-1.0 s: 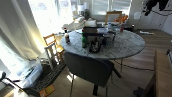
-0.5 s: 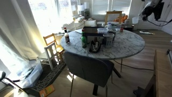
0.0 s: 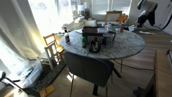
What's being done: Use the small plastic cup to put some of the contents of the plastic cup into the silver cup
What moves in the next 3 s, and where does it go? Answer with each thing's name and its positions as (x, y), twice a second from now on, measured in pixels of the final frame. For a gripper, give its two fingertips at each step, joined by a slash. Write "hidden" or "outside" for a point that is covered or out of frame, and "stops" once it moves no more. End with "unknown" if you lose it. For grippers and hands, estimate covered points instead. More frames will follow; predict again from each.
small translucent plastic cup with handle: (132, 28) (126, 32) (123, 34) (121, 35) stops
gripper: (138, 27)/(138, 27) (131, 30)/(131, 30) (126, 33)/(126, 33) (125, 34)/(125, 34) (128, 36)/(126, 32) (131, 35)/(127, 30) (133, 25)/(129, 21)

